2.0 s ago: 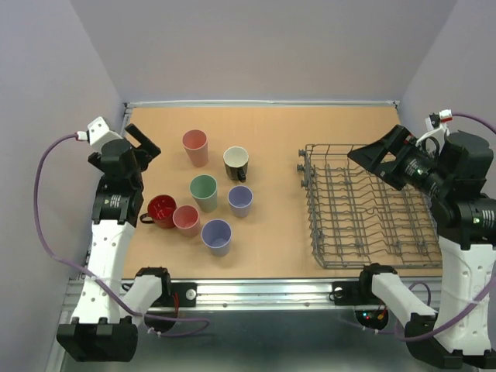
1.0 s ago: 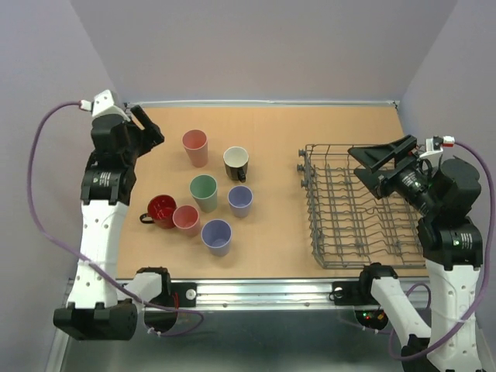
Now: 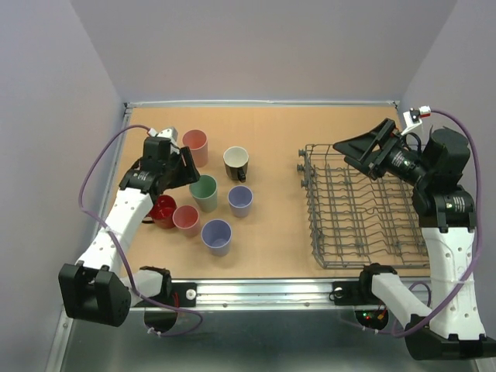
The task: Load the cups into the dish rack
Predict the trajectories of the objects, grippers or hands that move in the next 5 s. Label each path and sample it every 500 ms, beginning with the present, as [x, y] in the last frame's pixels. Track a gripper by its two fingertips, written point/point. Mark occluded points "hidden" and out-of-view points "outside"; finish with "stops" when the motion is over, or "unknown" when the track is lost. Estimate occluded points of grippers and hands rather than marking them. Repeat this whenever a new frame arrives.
green cup: [204, 192] [204, 192] [204, 177] [200, 135] [257, 106] [293, 104] [318, 104] [336, 111] [345, 112] [340, 113] [357, 110]
robot's left gripper: [182, 179]/[199, 175] [187, 187]/[196, 184] [192, 181]/[192, 181] [183, 136]/[183, 136] [239, 106]/[239, 106] [276, 103]/[276, 103] [297, 104]/[297, 104] [314, 109]/[314, 109] [323, 111]/[323, 111] [296, 144]/[307, 137] [231, 157]/[249, 151]
robot's right gripper: [334, 145]/[343, 157] [336, 147]/[345, 158] [336, 147]/[346, 158] [340, 138]/[350, 153] [341, 110]/[342, 126] [350, 95]/[342, 111] [353, 88]/[342, 105] [352, 88]/[341, 105] [351, 89]/[344, 102] [343, 92]/[340, 106] [360, 82]/[372, 98]

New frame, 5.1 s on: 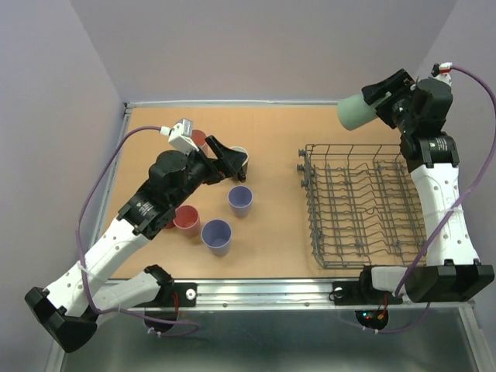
green cup: [362, 109] [346, 162] [344, 171] [341, 170] [337, 166] stops
black mug with cream interior: [236, 163] [236, 163] [236, 163] [236, 163] [236, 163] [236, 163] [236, 163] [236, 163] [236, 163] [236, 165] [238, 152]
robot's left gripper: [224, 161]/[245, 155] [209, 176]/[233, 174] [204, 182]/[228, 180] [206, 183]/[230, 181] [207, 183]/[231, 181] [207, 182]/[231, 180] [206, 179]/[231, 177] [205, 168]/[227, 166] [213, 161]/[232, 160] [225, 161]/[225, 161] [226, 152]/[226, 152]
robot's right gripper: [366, 88]/[381, 103] [348, 143]/[367, 154] [345, 158]/[363, 167] [342, 155]/[360, 163] [334, 153]/[352, 161] [328, 155]/[352, 163] [345, 149]/[371, 159] [348, 147]/[371, 163] [349, 167]/[372, 182] [348, 168]/[372, 184] [347, 164]/[370, 180]

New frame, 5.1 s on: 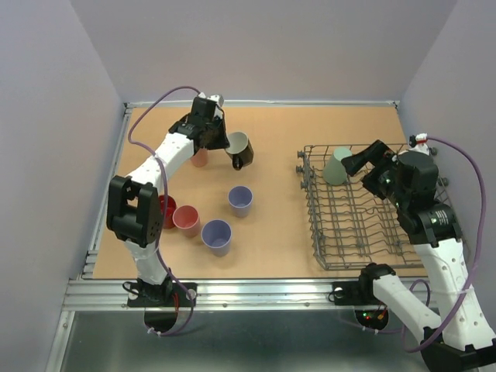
black mug with cream interior: [239, 149] [267, 120] [273, 113] [271, 115] [268, 116] [269, 119] [269, 119] [284, 117] [302, 114] [337, 151] [366, 161]
robot's left gripper: [229, 145]/[229, 145] [259, 106]/[259, 106] [259, 113]/[259, 113] [258, 113]/[258, 113] [257, 115]/[257, 115] [257, 120]/[257, 120] [256, 120]/[256, 120] [257, 125]/[257, 120] [241, 133]/[245, 124] [215, 136]/[235, 129] [191, 143]/[216, 139]
robot's right gripper: [343, 158]/[364, 174] [327, 109]/[330, 129] [314, 92]/[308, 112] [289, 96]/[284, 116] [284, 93]/[277, 112] [268, 103]/[268, 122] [268, 104]/[268, 122] [269, 104]/[270, 122] [304, 96]/[307, 114] [337, 134]/[356, 148] [365, 145]/[390, 160]

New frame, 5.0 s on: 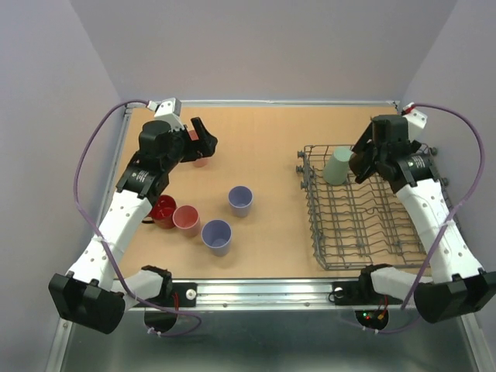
black mug with cream interior: [366, 161] [396, 166] [397, 169] [396, 169] [397, 164] stops
robot's left gripper: [191, 143]/[216, 139] [193, 149]/[217, 147] [197, 160]/[221, 158] [198, 158]/[221, 158] [196, 158]/[219, 158] [194, 161]/[218, 160] [194, 161]/[218, 160] [193, 167]/[216, 166] [197, 175]/[219, 174] [199, 177]/[221, 175] [203, 178]/[224, 176]
robot's right gripper: [365, 145]/[390, 160] [407, 151]/[427, 170] [399, 157]/[417, 173] [402, 153]/[417, 171] [403, 153]/[416, 171] [400, 150]/[413, 170] [399, 144]/[415, 165] [412, 132]/[429, 155] [396, 149]/[414, 169] stops

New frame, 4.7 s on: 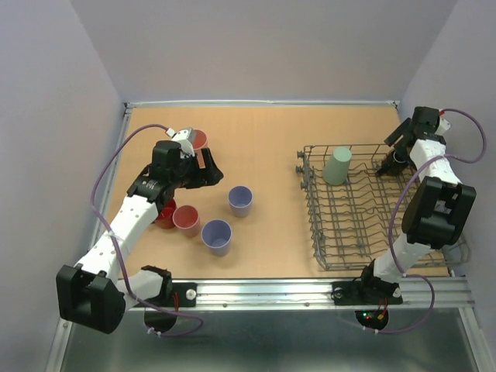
small lavender cup: [240, 201] [240, 201] [240, 201] [240, 201] [240, 201] [240, 201] [240, 201] [240, 201] [240, 201] [245, 193] [256, 172]
robot's left gripper: [201, 177]/[222, 175] [203, 178]/[224, 176] [203, 178]/[224, 176] [203, 178]/[224, 175] [204, 176]/[224, 174] [204, 177]/[225, 174] [205, 173]/[225, 170] [208, 180]/[227, 180] [222, 194]/[241, 197] [233, 192]/[233, 192] [248, 153]/[248, 153]
robot's right gripper: [394, 147]/[414, 165] [393, 151]/[411, 166] [395, 151]/[411, 166] [395, 153]/[411, 167] [392, 158]/[408, 173] [393, 155]/[410, 171] [397, 148]/[416, 167] [414, 121]/[434, 143] [406, 106]/[426, 130] [393, 106]/[414, 128] [360, 104]/[367, 122]

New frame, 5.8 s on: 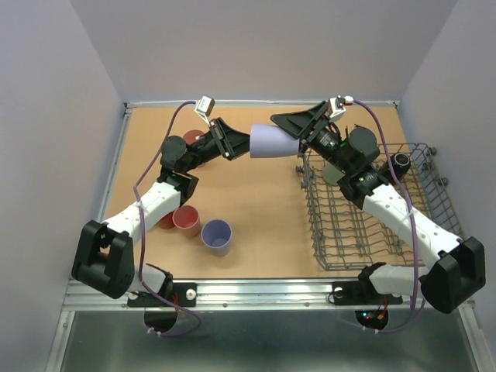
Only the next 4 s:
small lavender cup: [274, 140] [264, 133] [260, 131] [280, 136] [319, 151] [330, 178] [337, 192] [336, 198] [334, 194]
robot's left gripper: [264, 139]/[264, 139] [251, 132]/[251, 132] [247, 130]/[247, 130] [240, 142]/[251, 136] [232, 159]/[247, 152] [234, 162]/[248, 157] [231, 165]/[248, 161] stops
robot's right gripper: [270, 118]/[269, 131] [271, 115]/[269, 128] [262, 116]/[261, 127] [286, 121]/[291, 130] [323, 138]/[338, 150] [333, 162]/[352, 174] [339, 179]/[358, 189] [336, 185]/[355, 195] [336, 180]/[354, 191]

